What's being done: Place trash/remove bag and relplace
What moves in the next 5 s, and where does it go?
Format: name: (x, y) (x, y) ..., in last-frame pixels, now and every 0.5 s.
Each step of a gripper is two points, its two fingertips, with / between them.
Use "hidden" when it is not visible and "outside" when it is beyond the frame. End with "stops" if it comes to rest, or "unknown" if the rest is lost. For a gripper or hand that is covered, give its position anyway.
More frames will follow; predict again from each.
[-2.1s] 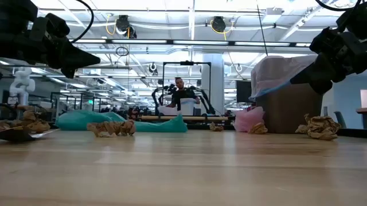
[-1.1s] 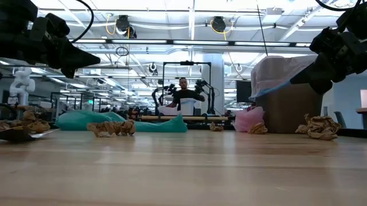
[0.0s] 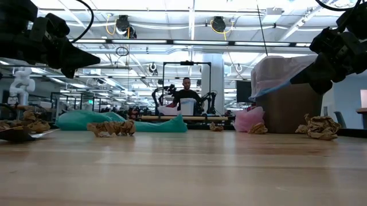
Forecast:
large crumpled brown paper: (320, 128) (320, 128) (320, 128) (320, 128) (320, 128) (320, 128) (320, 128) (292, 95) (265, 62) hidden hidden
robot's left gripper: (101, 54)/(101, 54) (101, 54)/(101, 54) (101, 54)/(101, 54) (101, 54)/(101, 54) (101, 54)/(101, 54) (101, 54)/(101, 54) (101, 54)/(101, 54) (101, 54)/(101, 54) (103, 34)/(103, 34) (92, 4)/(92, 4) (91, 2)/(91, 2)
robot's right gripper: (290, 82)/(290, 82) (284, 68)/(284, 68) (289, 5)/(289, 5) (303, 26)/(303, 26) (320, 48)/(320, 48) (325, 89)/(327, 92) (311, 116)/(318, 113) (325, 141)/(328, 140) (239, 31)/(239, 31) (271, 22)/(271, 22) (272, 50)/(278, 49)

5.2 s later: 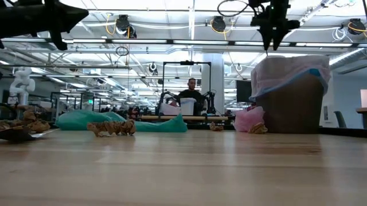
crumpled pink plastic bag: (248, 120) (248, 120) (248, 120) (248, 120) (243, 118) (217, 43) (247, 52) (271, 60) hidden hidden hidden
robot's left gripper: (93, 5)/(93, 5) (99, 18)/(99, 18) (100, 34)/(100, 34) (99, 35)/(99, 35) (99, 39)/(99, 39) (99, 38)/(99, 38) (99, 37)/(99, 37) (99, 38)/(99, 38) (99, 39)/(99, 39) (99, 36)/(99, 36) (99, 36)/(99, 36)
robot's right gripper: (264, 50)/(272, 51) (229, 52)/(232, 54) (235, 95)/(236, 93) (239, 110)/(242, 109) (234, 106)/(234, 106) (218, 30)/(218, 30) (258, 28)/(258, 28) (271, 56)/(271, 56) (281, 74)/(283, 73) (248, 39)/(256, 44) (214, 41)/(218, 44)

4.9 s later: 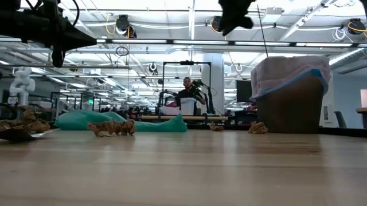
small brown paper scrap: (216, 127) (216, 127) (216, 127) (216, 127) (214, 104) (220, 62) (250, 31) hidden hidden hidden hidden
brown trash bin with liner: (290, 93) (290, 93) (290, 93) (290, 93) (290, 93) (290, 93) (290, 93) (290, 93) (290, 93) (286, 93) (271, 92)
robot's right gripper: (219, 32)/(222, 36) (205, 77)/(211, 80) (210, 110)/(216, 111) (213, 125)/(220, 125) (217, 128)/(217, 128) (220, 61)/(220, 61) (252, 30)/(252, 30) (260, 43)/(260, 43) (270, 67)/(275, 68) (266, 71)/(269, 72) (241, 69)/(241, 69)

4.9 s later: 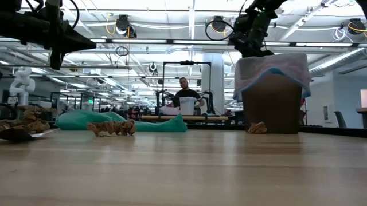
crumpled brown paper wad: (257, 129) (256, 129) (256, 129) (256, 129) (256, 129) (253, 126) (248, 121) (243, 116) hidden hidden hidden
brown trash bin with liner: (272, 92) (269, 92) (269, 92) (269, 92) (273, 92) (276, 92) (279, 92) stops
robot's right gripper: (243, 70)/(243, 70) (242, 54)/(244, 55) (235, 13)/(233, 16) (255, 67)/(249, 68) (256, 104)/(250, 103) (258, 121)/(253, 119) (255, 126)/(252, 124) (236, 106)/(236, 106) (215, 37)/(215, 37) (250, 50)/(250, 50) (245, 52)/(253, 55)

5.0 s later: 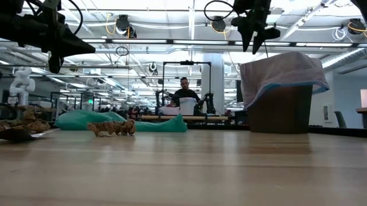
brown trash bin with liner: (282, 92) (282, 92) (274, 92) (243, 89) (232, 89) stops
robot's right gripper: (245, 52)/(253, 55) (242, 64)/(242, 64) (247, 75)/(247, 75) (205, 56)/(205, 56) (207, 18)/(208, 20) outside (334, 22)/(334, 22) outside outside (294, 80)/(294, 81) (232, 1)/(232, 1)

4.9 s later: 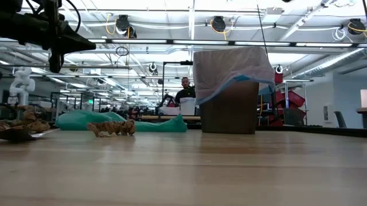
robot's right gripper: outside (233, 45)/(235, 47) (231, 28)/(241, 41) (305, 27)/(312, 35) outside outside (354, 112)/outside (337, 115)/outside (360, 115)/outside outside outside

